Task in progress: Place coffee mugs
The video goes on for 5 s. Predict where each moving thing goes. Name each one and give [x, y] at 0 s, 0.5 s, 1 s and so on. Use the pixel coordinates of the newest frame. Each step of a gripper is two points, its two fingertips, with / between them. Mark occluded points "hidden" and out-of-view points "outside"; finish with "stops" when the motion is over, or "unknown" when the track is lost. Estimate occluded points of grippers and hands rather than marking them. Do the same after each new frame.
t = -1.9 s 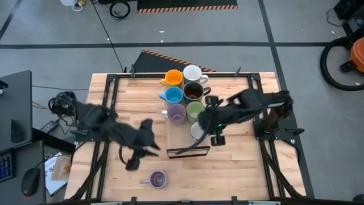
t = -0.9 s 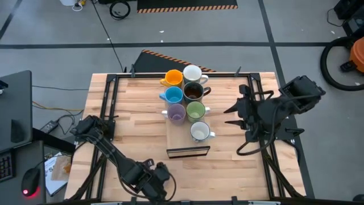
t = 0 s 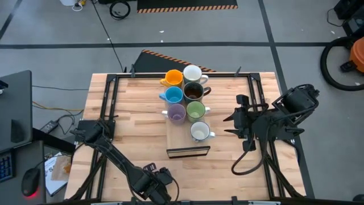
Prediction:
lavender mug: hidden hidden hidden [165, 137] [172, 134] [178, 133] [179, 136] stops
robot's left gripper: [159, 181]/[162, 189] [158, 182]/[159, 184] [148, 166]/[148, 168] [154, 142]/[155, 144] [173, 138]/[174, 140] [174, 137]/[174, 139] [173, 143]/[174, 144] [174, 143]/[174, 145] [178, 139]/[179, 145] [178, 137]/[180, 145] [181, 131]/[182, 139]

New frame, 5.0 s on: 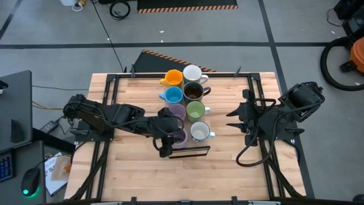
robot's left gripper: [181, 131]/[182, 139] [182, 123]/[183, 129] [187, 117]/[186, 123] [178, 108]/[178, 114] [176, 103]/[176, 109] [177, 98]/[178, 104] [178, 96]/[179, 102] [177, 99]/[178, 104] [142, 88]/[142, 93] [120, 82]/[121, 87] [125, 93]/[124, 97]
robot's right gripper: [227, 124]/[227, 117] [224, 121]/[224, 115] [221, 113]/[221, 108] [233, 108]/[232, 104] [261, 99]/[258, 96] [255, 102]/[254, 101] [248, 104]/[248, 104] [240, 106]/[240, 106] stops

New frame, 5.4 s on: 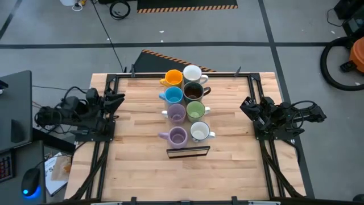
robot's left gripper: [126, 95]/[125, 99] [128, 98]/[128, 101] [131, 100]/[131, 103] [138, 104]/[138, 105] stops
robot's right gripper: [240, 106]/[240, 106] [240, 106]/[240, 106] [240, 106]/[240, 106] [240, 106]/[240, 106] [240, 106]/[240, 106] [240, 106]/[240, 106] [240, 106]/[240, 106] [240, 105]/[240, 105] [240, 91]/[240, 91] [243, 88]/[243, 88] [243, 88]/[243, 88]

